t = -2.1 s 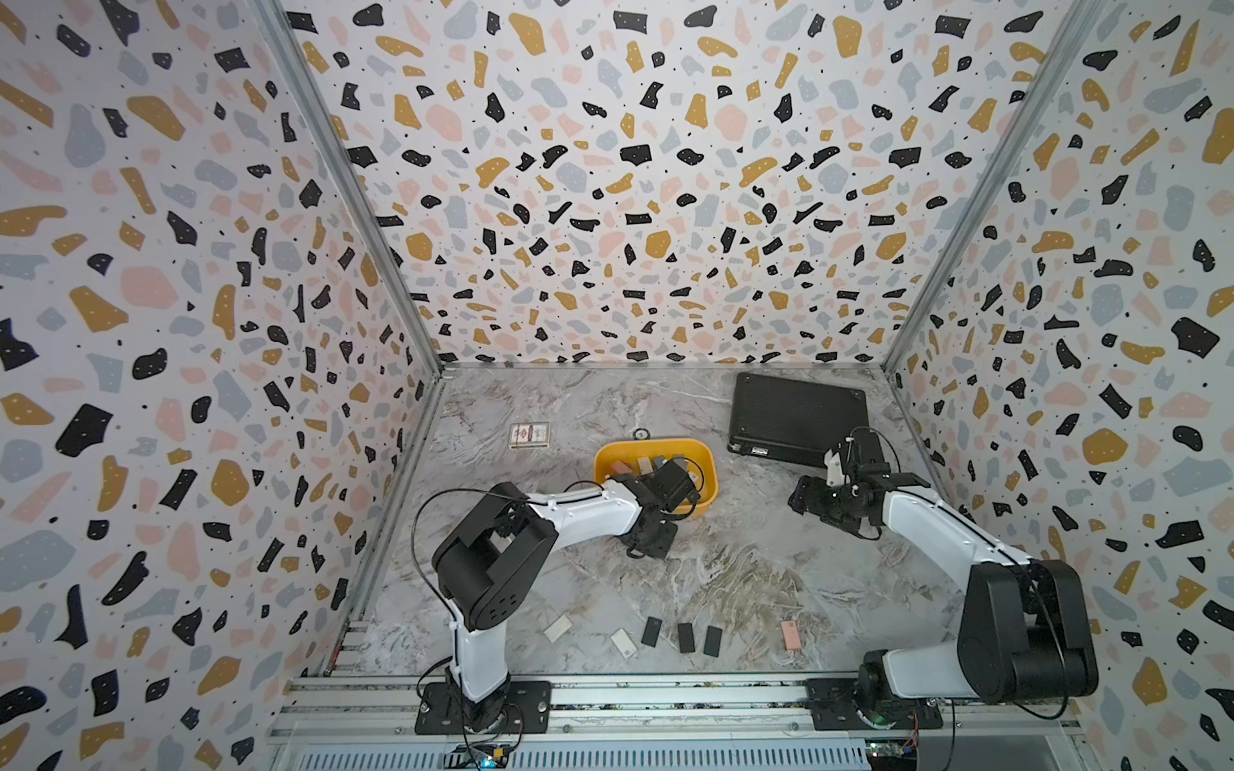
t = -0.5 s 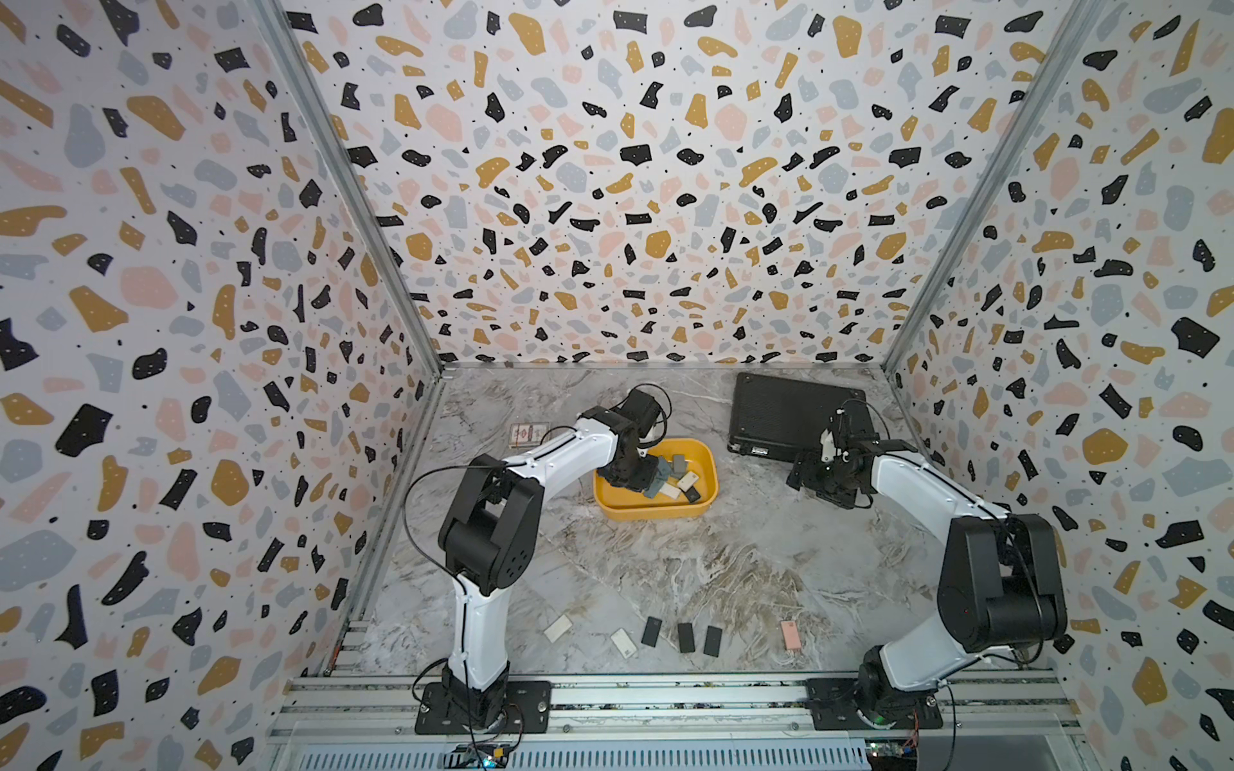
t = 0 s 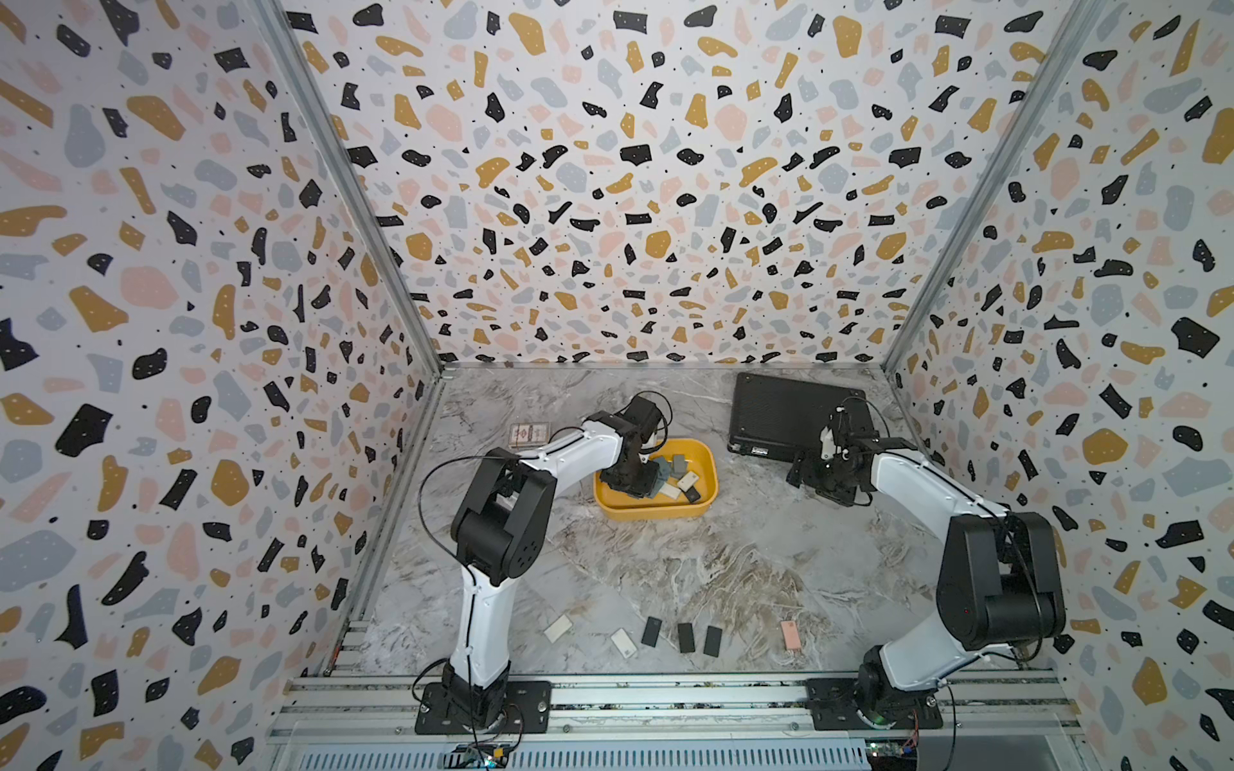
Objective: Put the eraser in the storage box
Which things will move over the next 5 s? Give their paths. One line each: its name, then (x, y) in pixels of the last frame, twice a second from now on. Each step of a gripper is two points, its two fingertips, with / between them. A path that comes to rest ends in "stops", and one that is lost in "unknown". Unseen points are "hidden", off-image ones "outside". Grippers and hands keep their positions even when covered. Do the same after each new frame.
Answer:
left gripper: (629, 488)/(640, 492) (628, 488)/(641, 492) (623, 490)/(641, 491) (613, 506)/(622, 475) (612, 515)/(617, 484) (611, 524)/(612, 493) (605, 522)/(605, 487) (604, 520)/(604, 486) (606, 518)/(606, 486) (607, 515)/(606, 482) (596, 499)/(591, 466)
right gripper: (789, 480)/(798, 461) (789, 480)/(798, 461) (789, 480)/(798, 461) (788, 489)/(798, 470) (781, 554)/(799, 543) (775, 619)/(800, 615) (775, 643)/(802, 639) (777, 642)/(801, 639) (780, 639)/(797, 637) (771, 622)/(789, 620) (733, 562)/(749, 559)

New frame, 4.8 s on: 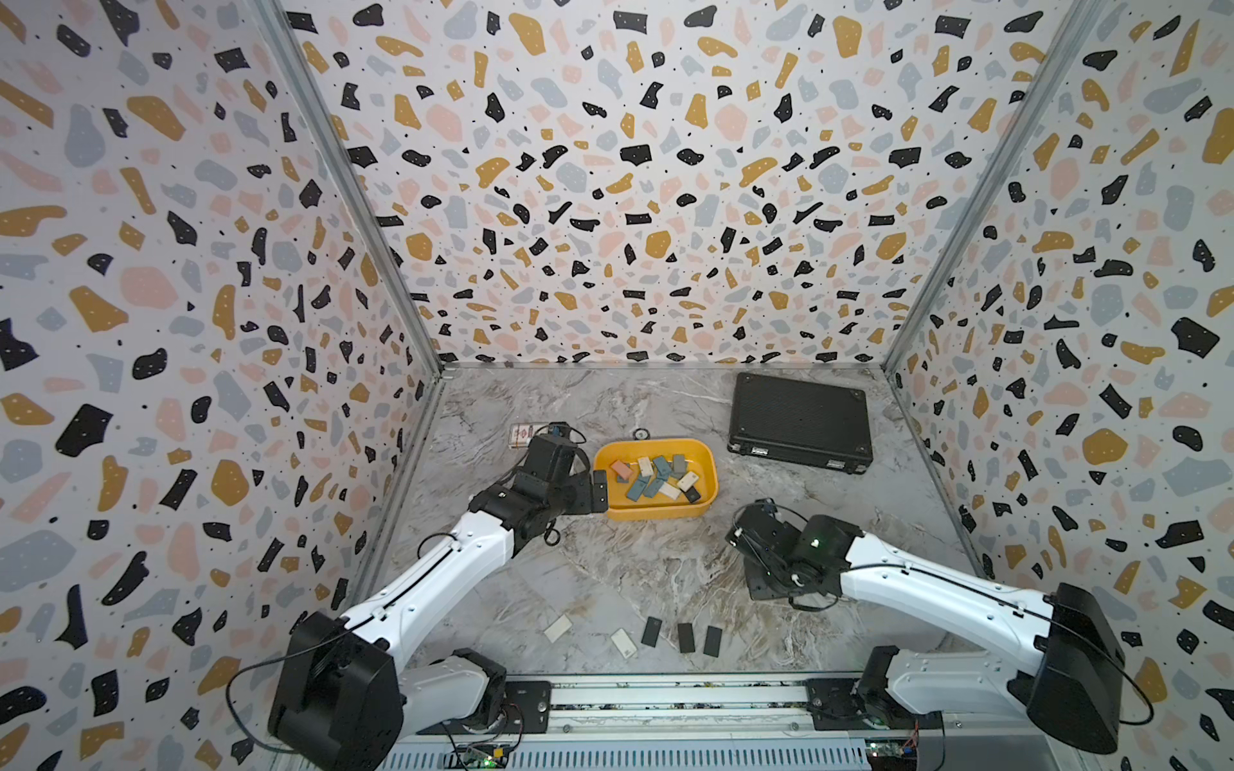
left gripper: (605, 509)/(604, 474) (577, 480)/(567, 449) stops
right gripper: (760, 594)/(777, 592) (679, 497)/(692, 493) (674, 477)/(687, 473) (671, 464)/(684, 460) (669, 463)/(686, 459) (678, 484)/(699, 480) (715, 561)/(738, 553) (708, 626)/(733, 621) (698, 639)/(725, 634) stops

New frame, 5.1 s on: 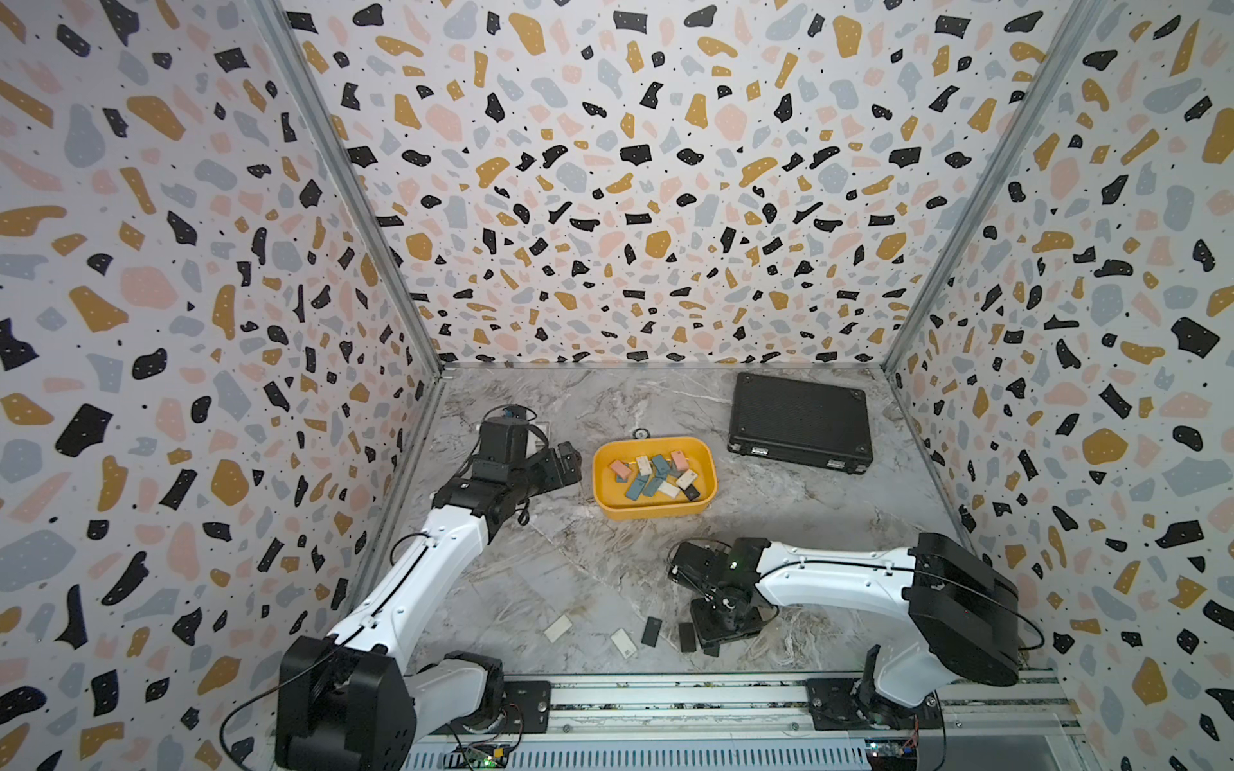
dark gray eraser: (712, 640) (712, 640) (713, 644) (721, 640) hidden hidden hidden (659, 455) stops
right gripper: (702, 640)/(723, 636) (702, 640)/(723, 636) (702, 640)/(721, 636) (708, 638)/(727, 632) (689, 573)/(706, 568) (671, 508)/(685, 504) (662, 468)/(676, 464) (653, 455)/(667, 451) (651, 456)/(664, 453) (652, 474)/(673, 468) (682, 549)/(704, 540)

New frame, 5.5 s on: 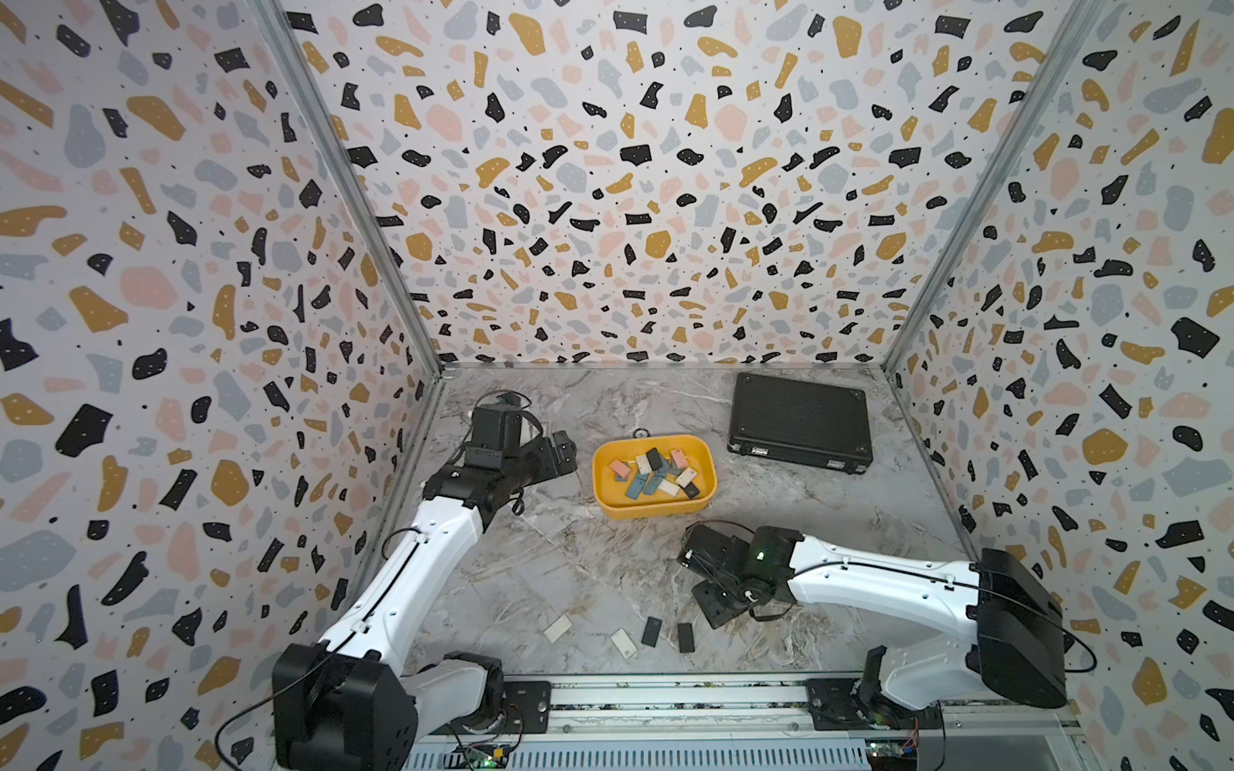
right gripper: (712, 625)/(735, 613) (692, 640)/(716, 627) (673, 655)/(698, 642) (677, 648)/(696, 640) (679, 644)/(696, 636) (664, 579)/(680, 572) (649, 515)/(663, 509) (638, 473)/(652, 467) stops

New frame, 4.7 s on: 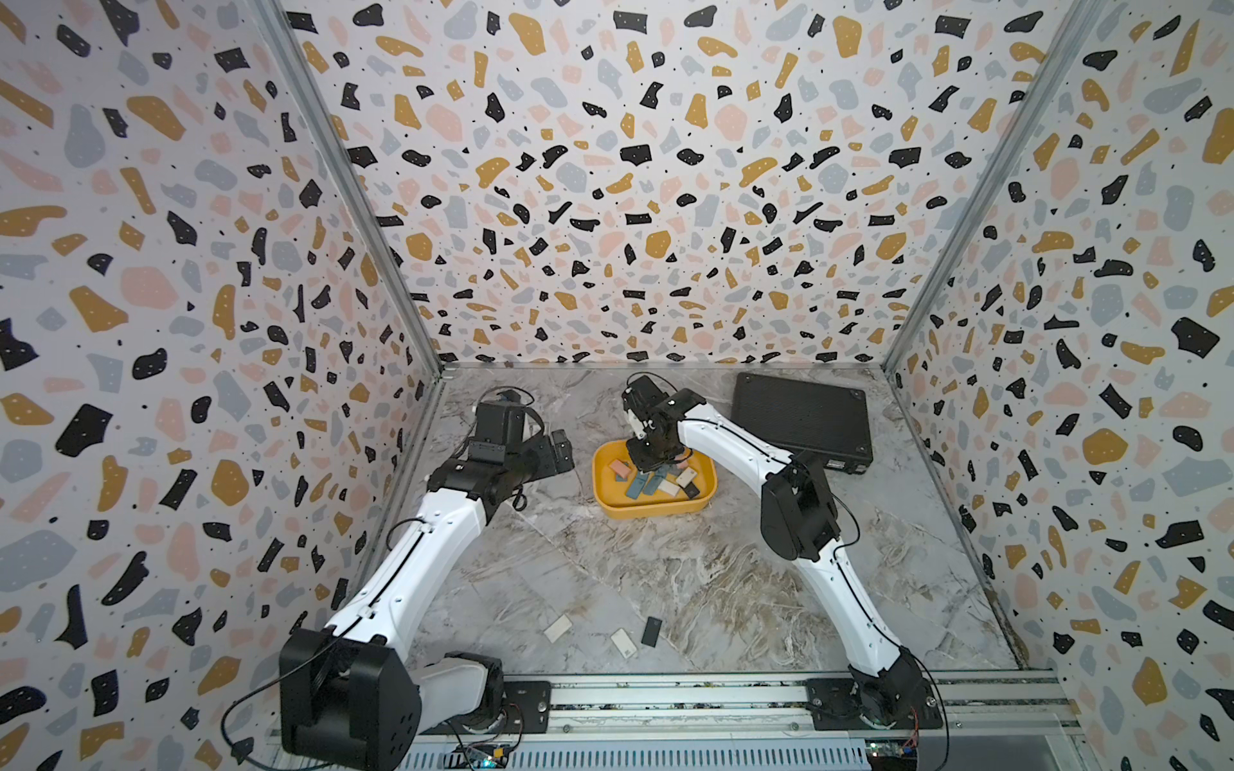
right gripper: (638, 466)/(652, 461) (639, 470)/(660, 462) (656, 511)/(677, 502) (674, 605)/(698, 594) (659, 638)/(684, 629) (644, 636)/(669, 628) stops

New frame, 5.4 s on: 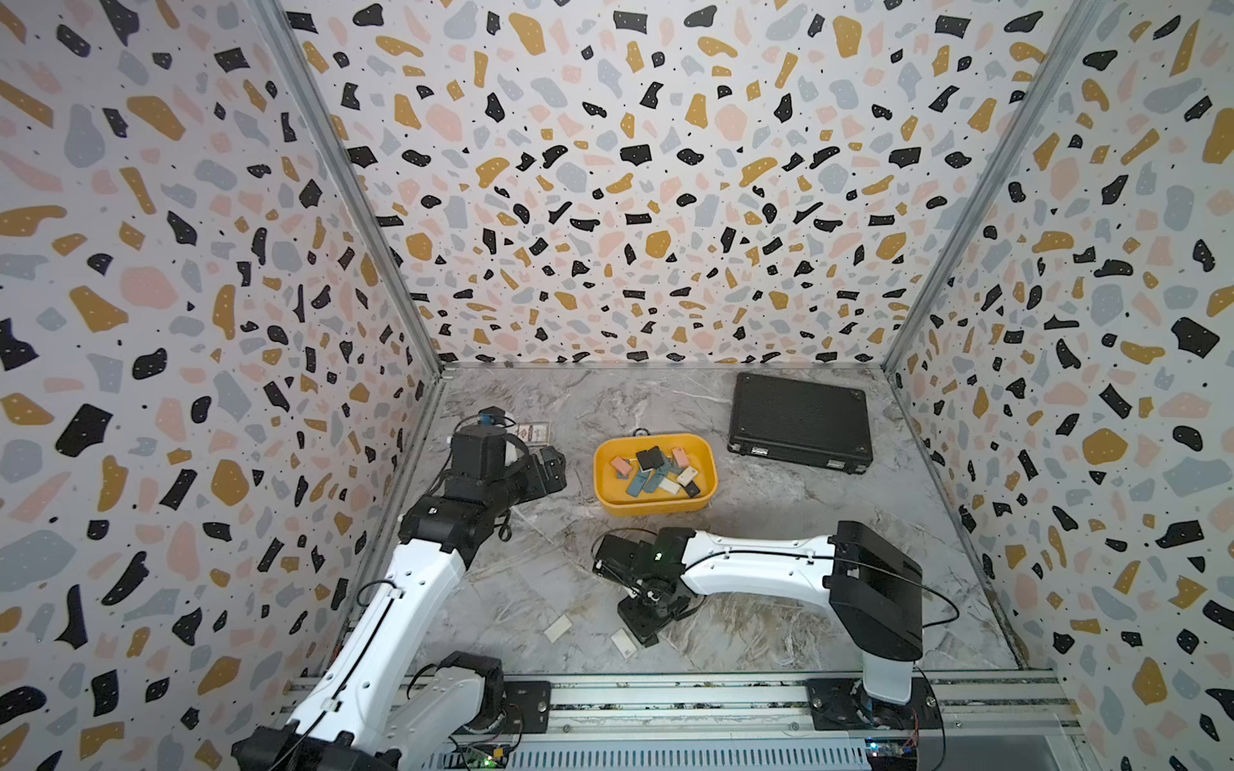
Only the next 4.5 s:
dark gray eraser: (648, 632) (648, 632) hidden hidden hidden hidden hidden hidden hidden (625, 465)
right gripper: (634, 638)/(659, 626) (637, 635)/(656, 625) (638, 616)/(656, 606) (633, 523)/(649, 515) (629, 468)/(642, 462) (625, 470)/(638, 464) (621, 472)/(635, 466) (617, 472)/(639, 465) (624, 481)/(645, 473) (638, 576)/(661, 563)

